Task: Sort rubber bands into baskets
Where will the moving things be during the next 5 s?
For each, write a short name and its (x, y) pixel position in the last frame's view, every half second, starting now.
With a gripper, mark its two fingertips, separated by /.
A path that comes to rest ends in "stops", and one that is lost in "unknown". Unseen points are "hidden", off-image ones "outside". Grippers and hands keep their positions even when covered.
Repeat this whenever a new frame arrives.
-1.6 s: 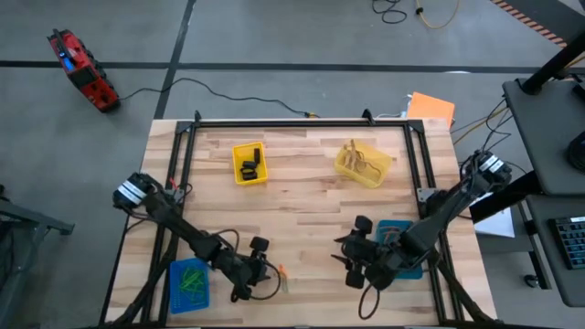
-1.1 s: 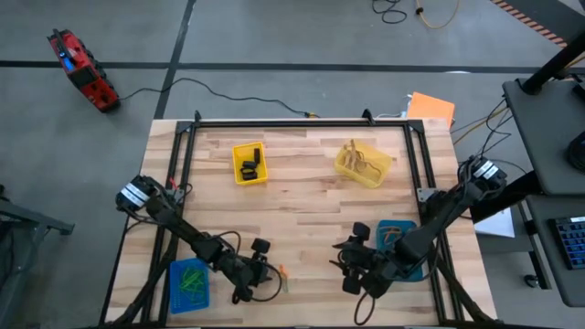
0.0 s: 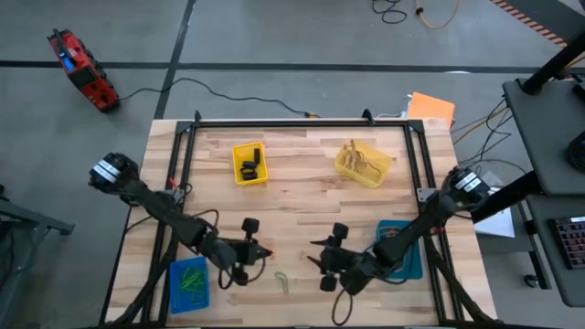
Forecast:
orange rubber band: (271, 255) (272, 249) (272, 243) (272, 237) hidden hidden hidden hidden hidden hidden hidden
robot's left gripper: (272, 254)/(272, 254) (275, 238)/(275, 238) (277, 234)/(277, 234) (277, 235)/(277, 237) (272, 228)/(273, 241) (271, 228)/(272, 241) (272, 229)/(273, 241) (272, 231)/(273, 243) (274, 253)/(271, 265) (283, 269)/(279, 280) (282, 275)/(281, 275)
robot's right gripper: (310, 256)/(313, 244) (284, 249)/(287, 237) (274, 244)/(277, 232) (274, 235)/(274, 235) (297, 230)/(297, 230) (348, 237)/(348, 237) (396, 245)/(396, 245) (399, 247)/(402, 242) (369, 250)/(373, 241) (363, 251)/(366, 240) (360, 251)/(363, 241)

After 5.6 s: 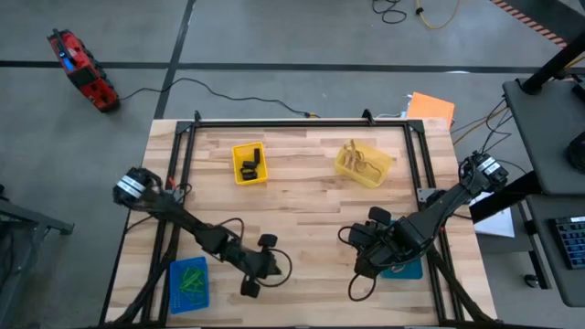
green rubber band: (279, 276) hidden hidden hidden hidden hidden (191, 278) stops
robot's left gripper: (280, 274)/(280, 274) (241, 274)/(241, 274) (197, 279)/(197, 279) (187, 274)/(186, 275) (189, 272)/(188, 280) (256, 241)/(255, 247) (240, 198)/(240, 201) (225, 191)/(225, 194) (233, 204)/(233, 206) stops
robot's right gripper: (357, 248)/(360, 237) (353, 246)/(356, 235) (345, 249)/(347, 238) (345, 249)/(346, 238) (342, 249)/(344, 237) (309, 234)/(307, 222) (349, 205)/(348, 193) (381, 193)/(381, 181) (372, 202)/(372, 191) stops

